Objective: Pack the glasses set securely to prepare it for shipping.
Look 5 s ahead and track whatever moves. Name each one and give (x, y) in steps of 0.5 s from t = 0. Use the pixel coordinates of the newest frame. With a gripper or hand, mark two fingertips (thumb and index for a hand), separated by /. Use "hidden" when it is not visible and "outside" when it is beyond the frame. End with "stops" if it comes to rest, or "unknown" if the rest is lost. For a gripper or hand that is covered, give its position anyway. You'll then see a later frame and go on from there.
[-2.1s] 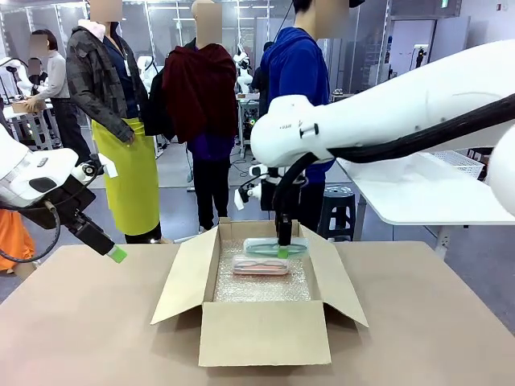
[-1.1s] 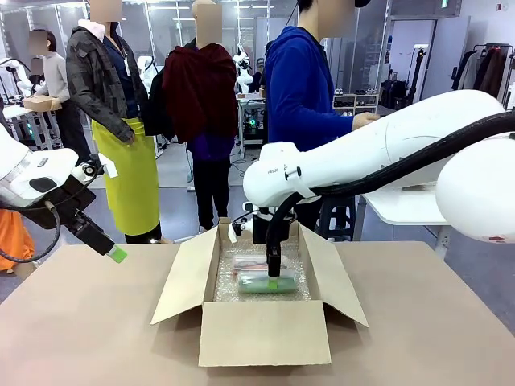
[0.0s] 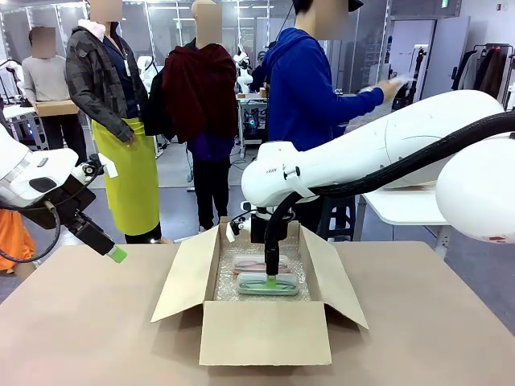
cardboard box with bubble wrap lining: (405, 167) (402, 167) (400, 167) (400, 166) (400, 166) (399, 166) (397, 166) (394, 166) (392, 166) (389, 165) (387, 165)
hand on the left: (398, 81)/(403, 82) outside outside outside outside (388, 152)/(391, 159) (390, 151)/(393, 158) (391, 149)/(395, 158) (382, 159)/(387, 168) (373, 167)/(379, 176) (368, 164)/(367, 173)
robot's left gripper: (122, 258)/(107, 241) (122, 258)/(107, 241) (122, 258)/(107, 241) (122, 258)/(107, 241) (122, 258)/(107, 241) (122, 258)/(107, 241) (122, 258)/(107, 241) (122, 258)/(107, 241) (121, 252)/(104, 237) (109, 238)/(93, 248) (108, 245)/(97, 273)
robot's right gripper: (270, 272)/(270, 286) (270, 271)/(270, 286) (270, 271)/(270, 286) (289, 234)/(287, 251) (332, 230)/(319, 248) (376, 241)/(357, 260) (405, 245)/(388, 261) stops

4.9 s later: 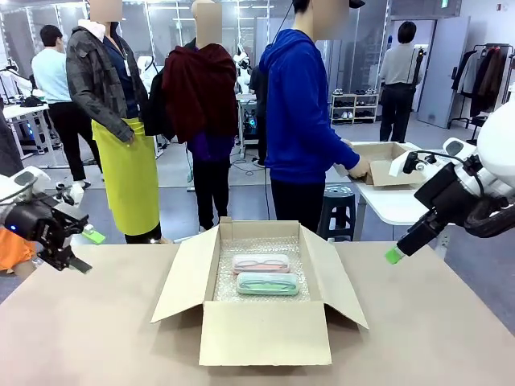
green glasses case: (268, 284) (268, 284) (268, 284) (268, 284) (268, 284) (268, 284) (268, 284) (268, 284) (268, 284) (266, 284) (233, 281)
pink glasses case: (261, 265) (261, 265) (261, 265) (261, 265) (261, 265) (261, 265) (261, 265) (261, 265) (261, 265) (260, 265) (230, 261)
cardboard box with bubble wrap lining: (261, 291) (261, 291) (261, 291) (261, 291) (261, 291) (261, 291) (261, 291) (259, 290) (258, 290) (255, 290) (217, 285)
robot's left gripper: (102, 244)/(90, 270) (131, 241)/(124, 270) (133, 241)/(126, 270) (152, 248)/(148, 275) (165, 260)/(163, 286) (174, 264)/(172, 290) (177, 265)/(177, 284) (177, 267)/(177, 273) (177, 269)/(177, 270) (176, 269)/(176, 269) (142, 260)/(143, 260)

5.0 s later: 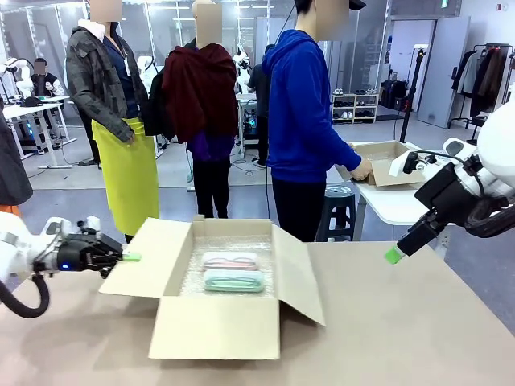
green glasses case: (233, 281) (166, 277) (121, 274) (117, 275) stops
pink glasses case: (230, 261) (165, 257) (123, 256) (119, 256) stops
cardboard box with bubble wrap lining: (217, 285) (142, 281) (96, 278) (92, 279) stops
cardboard box with bubble wrap lining: (386, 164) (386, 164) (385, 162) (388, 166) (391, 170) (379, 178) (353, 184) (323, 189) (281, 187) (262, 221) (259, 250)
hand on the left: (371, 162)/(369, 173) (370, 162)/(369, 173) (365, 165)/(364, 176) (354, 170)/(351, 182) (344, 175)/(338, 187) (336, 168)/(326, 181) (301, 167)/(289, 179) (260, 167)/(247, 179) (215, 161)/(201, 174) (189, 177)/(172, 192) (203, 195)/(185, 206)
hand on the right: (353, 149)/(356, 146) (353, 149)/(356, 146) (348, 150)/(352, 148) (353, 156)/(363, 155) (357, 161)/(373, 162) (385, 163)/(395, 164) (370, 166)/(378, 170) (344, 170)/(351, 176) (338, 169)/(352, 187) (317, 194)/(326, 204) (302, 210)/(311, 214)
robot's left gripper: (142, 260)/(143, 260) (68, 254)/(68, 254) (18, 254)/(18, 255) (6, 256)/(6, 257) (6, 254)/(7, 259) outside outside outside (31, 185)/(32, 185) (78, 227)/(83, 204) (83, 240)/(91, 214)

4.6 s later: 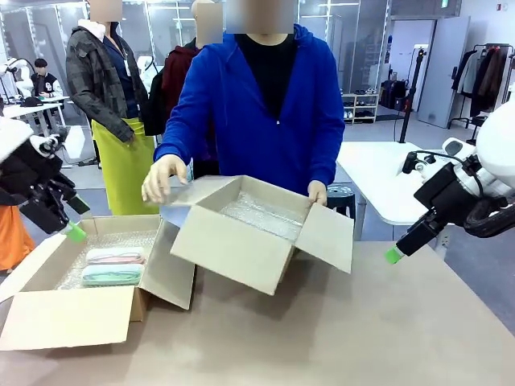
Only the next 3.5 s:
cardboard box with bubble wrap lining: (260, 230) (259, 255) (258, 281) stops
hand on the left: (184, 182)/(167, 197) (208, 198)/(190, 208) (231, 214)/(213, 219) (220, 219)/(209, 224) outside (327, 207)/(323, 217) (323, 204)/(319, 210) (321, 204)/(314, 209)
hand on the right: (311, 201)/(319, 207) (299, 212)/(309, 215) (287, 224)/(299, 223) (310, 217)/(318, 219) (327, 209)/(332, 212) (319, 189)/(323, 192) outside outside

